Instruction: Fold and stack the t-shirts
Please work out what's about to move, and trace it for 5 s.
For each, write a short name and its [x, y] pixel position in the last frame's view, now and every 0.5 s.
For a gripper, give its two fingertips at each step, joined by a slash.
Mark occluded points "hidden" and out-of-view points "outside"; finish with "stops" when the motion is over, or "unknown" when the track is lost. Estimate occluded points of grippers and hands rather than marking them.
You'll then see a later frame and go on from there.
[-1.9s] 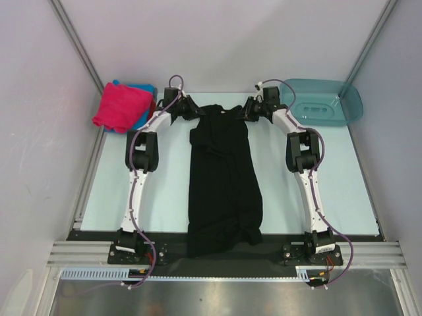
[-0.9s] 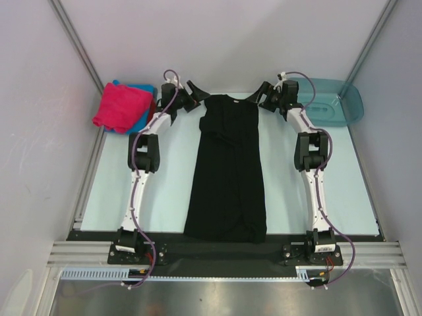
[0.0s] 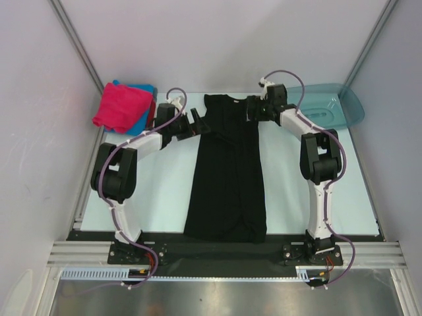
robot's left gripper: [195, 134]/[210, 129] [197, 176]/[213, 176] [191, 193]/[208, 193] [192, 197]/[209, 198] stops
robot's right gripper: [245, 118]/[263, 117] [264, 147]/[287, 149] [256, 200]/[277, 199] [238, 217]/[254, 213] [247, 219]/[259, 216] [250, 219]/[250, 219] [246, 215]/[246, 215] [229, 226]/[237, 224] [234, 226]/[246, 222] [240, 232]/[248, 230] [247, 232]/[247, 232]

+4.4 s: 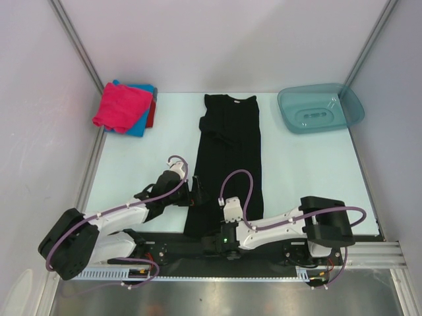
robot's left gripper: [191, 198]/[208, 197] [191, 198]/[208, 197] [191, 198]/[208, 197] [191, 198]/[208, 197] [191, 198]/[208, 197] [189, 200]/[206, 199] [185, 205]/[200, 204] [185, 204]/[201, 202] [190, 203]/[205, 201] [189, 207]/[203, 205] [195, 213]/[208, 210]
robot's right gripper: [237, 232]/[247, 230] [246, 232]/[246, 232] [247, 228]/[247, 228] [232, 230]/[232, 230] [227, 234]/[241, 231] [251, 226]/[267, 225] [257, 220]/[271, 223] [261, 187]/[275, 192] [255, 201]/[268, 205] [252, 224]/[265, 227] [244, 223]/[256, 227]

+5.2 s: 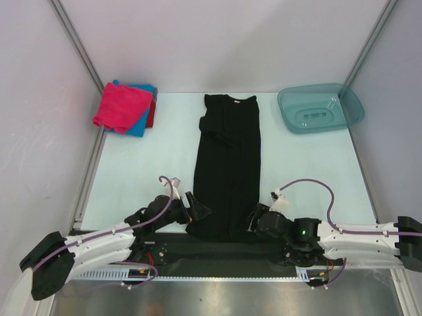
robot's left gripper: [196, 214]/[210, 211] [195, 224]/[209, 219] [192, 227]/[208, 219] [197, 227]/[215, 221] [184, 237]/[203, 230] [181, 237]/[193, 232] [183, 235]/[183, 235] [177, 233]/[191, 229] [172, 227]/[187, 224] [183, 231]/[196, 229] [189, 231]/[198, 230]
robot's right gripper: [243, 223]/[254, 228] [245, 228]/[258, 232] [258, 233]/[272, 237] [255, 233]/[268, 236] [252, 233]/[263, 236] [254, 234]/[262, 236] stops

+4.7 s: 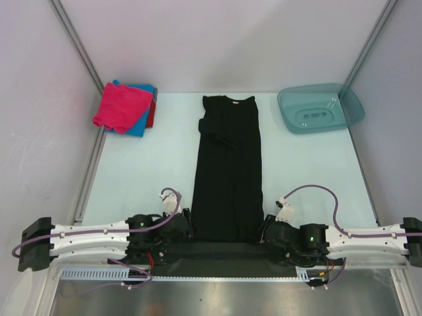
black t-shirt: [228, 171] [228, 171] [229, 170] [229, 165] [229, 157] [229, 150] [229, 147] stops
robot's left gripper: [187, 230]/[198, 228] [192, 232]/[196, 232] [194, 230]/[194, 230] [197, 221]/[197, 221] [194, 199]/[194, 199] [204, 175]/[204, 175] [201, 159]/[201, 159] [203, 156]/[203, 156] [190, 151]/[206, 149] [196, 150]/[209, 148] [202, 165]/[215, 164]
robot's right gripper: [254, 235]/[260, 236] [255, 236]/[257, 236] [253, 232]/[253, 232] [250, 223]/[250, 223] [255, 198]/[255, 198] [251, 175]/[251, 175] [249, 159]/[249, 159] [253, 156]/[253, 156] [253, 148]/[267, 150] [246, 148]/[254, 149] [239, 163]/[242, 164]

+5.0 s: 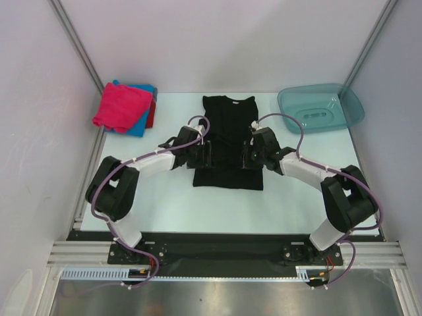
robot's left gripper: [203, 166]/[215, 165] [208, 163]/[221, 162] [207, 157]/[220, 156] [202, 143]/[216, 142] [199, 132]/[212, 132] [213, 158]/[224, 158] [219, 153]/[230, 153] [215, 132]/[227, 133] [197, 133]/[211, 134] [181, 136]/[199, 135] [180, 166]/[197, 165]
robot's right gripper: [238, 165]/[242, 165] [238, 171]/[241, 171] [240, 157]/[244, 157] [244, 139]/[248, 139] [249, 118]/[255, 118] [243, 148]/[250, 148] [243, 150]/[249, 150] [244, 152]/[250, 152] [250, 150]/[255, 151] [251, 138]/[258, 138] [270, 151]/[281, 153]

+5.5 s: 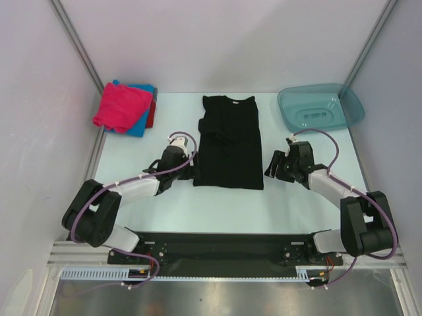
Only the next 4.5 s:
black t-shirt: [229, 145] [229, 145] [229, 145] [229, 145] [229, 148] [228, 159] [228, 169] [228, 160] [228, 150] [228, 142]
robot's left gripper: [185, 170]/[202, 169] [188, 174]/[205, 173] [193, 174]/[207, 173] [200, 179]/[211, 177] [202, 188]/[202, 188] [197, 199]/[197, 199] [192, 207]/[192, 207] [190, 183]/[190, 183] [196, 143]/[196, 143] [199, 120]/[199, 120]
robot's right gripper: [266, 173]/[277, 176] [264, 179]/[275, 182] [262, 179]/[273, 183] [252, 178]/[261, 182] [254, 185]/[255, 186] [256, 195]/[256, 195] [261, 207]/[261, 207] [261, 186]/[261, 186] [260, 149]/[260, 149] [255, 122]/[255, 122]

